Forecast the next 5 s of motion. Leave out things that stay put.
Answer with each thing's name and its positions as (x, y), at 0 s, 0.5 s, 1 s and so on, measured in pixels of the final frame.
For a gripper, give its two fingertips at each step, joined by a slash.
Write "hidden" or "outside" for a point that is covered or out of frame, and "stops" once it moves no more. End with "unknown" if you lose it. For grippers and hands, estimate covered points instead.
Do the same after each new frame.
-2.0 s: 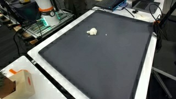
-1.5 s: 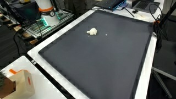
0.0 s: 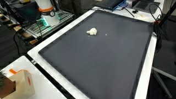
thin wooden stick: hidden hidden hidden hidden hidden hidden (99, 17) (98, 22) (99, 25) (100, 27) (100, 28)
gripper: outside outside outside outside outside (101, 6)/(102, 5) (97, 15)/(98, 14) (95, 22)/(96, 20) (97, 25)/(98, 23) (97, 27)/(98, 25) (97, 28)/(99, 26)

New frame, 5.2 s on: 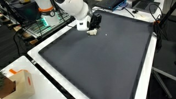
thin wooden stick: (100, 28) (100, 28) (100, 27) (98, 24) (95, 21) (93, 18) (92, 16) (92, 14) (89, 21) (85, 27) (83, 29)
gripper: (98, 28)/(99, 27) (98, 28)/(99, 27) (98, 26)/(99, 25) (95, 23)/(97, 23) (93, 20)/(95, 19) (92, 16)/(94, 15) (90, 13)/(92, 12) (91, 11)/(92, 11) (89, 17)/(91, 17) (85, 23)/(87, 24) (84, 26)/(85, 26)

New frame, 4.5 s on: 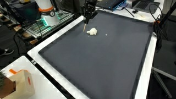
thin wooden stick: (85, 27) (83, 30) (83, 31) (83, 33) (83, 35) (85, 36) (87, 35) (89, 30) (91, 23) (92, 16) (92, 13)
gripper: (85, 23)/(87, 24) (84, 26)/(85, 27) (84, 28)/(85, 29) (84, 30)/(85, 31) (85, 31)/(86, 32) (86, 32)/(87, 33) (88, 32)/(90, 33) (90, 28)/(91, 28) (91, 20)/(92, 20) (92, 13)/(93, 12) (92, 9)/(93, 8)

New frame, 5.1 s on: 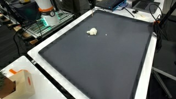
thin wooden stick: (92, 13) (93, 16) (93, 20) (93, 23) (94, 25) (94, 27) (94, 28) (94, 29) (94, 29) (94, 29) (95, 28)
gripper: (92, 9)/(93, 8) (92, 10)/(93, 9) (92, 16)/(93, 15) (93, 21)/(94, 20) (94, 23)/(95, 22) (94, 25)/(95, 24) (94, 26)/(95, 26) (94, 27)/(95, 26) (94, 28)/(95, 27) (94, 28)/(95, 27) (95, 26)/(96, 25)

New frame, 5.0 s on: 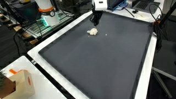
thin wooden stick: (95, 28) (95, 25) (94, 21) (93, 17) (93, 14) (92, 14) (90, 17) (87, 21) (86, 24) (85, 27) (84, 29)
gripper: (95, 26)/(96, 25) (95, 22)/(96, 21) (94, 18)/(95, 17) (93, 14)/(94, 14) (92, 10)/(93, 10) (92, 10)/(93, 10) (90, 13)/(91, 13) (87, 17)/(88, 17) (86, 20)/(87, 21) (86, 24)/(87, 24) (85, 26)/(87, 27)

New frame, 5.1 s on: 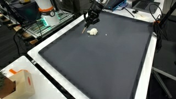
thin wooden stick: (84, 30) (84, 31) (83, 33) (83, 33) (83, 33) (85, 30) (88, 26) (91, 22) (93, 16) (94, 12) (94, 12)
gripper: (85, 27)/(87, 28) (85, 29)/(86, 30) (85, 30)/(86, 31) (85, 31)/(86, 31) (85, 30)/(86, 31) (86, 28)/(87, 29) (89, 24)/(90, 25) (92, 18)/(93, 18) (93, 12)/(94, 11) (94, 8)/(95, 8) (94, 8)/(95, 7)

